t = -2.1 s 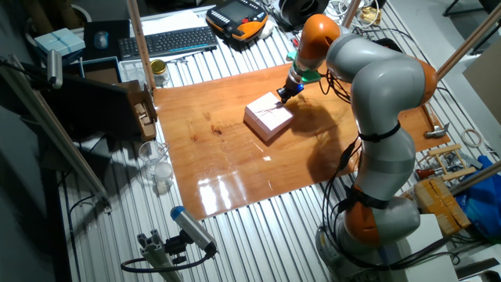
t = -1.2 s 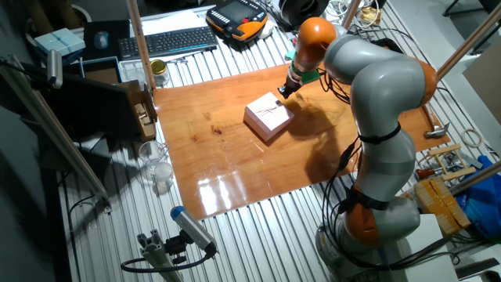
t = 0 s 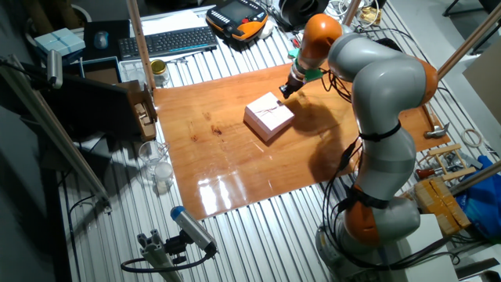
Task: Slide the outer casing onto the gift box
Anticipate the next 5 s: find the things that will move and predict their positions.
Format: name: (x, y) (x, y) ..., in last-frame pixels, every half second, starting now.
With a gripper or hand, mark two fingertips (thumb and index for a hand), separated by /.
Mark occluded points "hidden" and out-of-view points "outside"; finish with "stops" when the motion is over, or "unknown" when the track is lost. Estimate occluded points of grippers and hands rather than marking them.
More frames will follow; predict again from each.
gripper: (284, 97)/(284, 97) (283, 97)/(283, 97) (287, 95)/(287, 95) (281, 98)/(281, 98) (277, 99)/(277, 99) (277, 99)/(277, 99) (277, 98)/(277, 98) (283, 92)/(283, 92) (293, 84)/(293, 84) (304, 76)/(304, 76) (301, 76)/(301, 76)

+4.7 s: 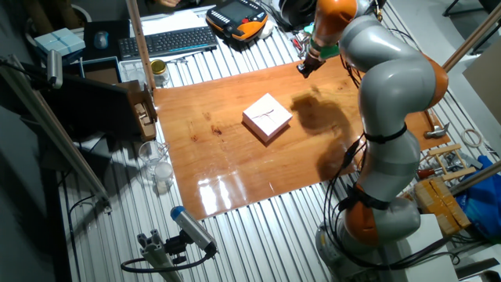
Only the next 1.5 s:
human hand: (177, 2)/(174, 6) (179, 7)/(176, 12) (187, 13)/(184, 21) (200, 21)/(199, 32)

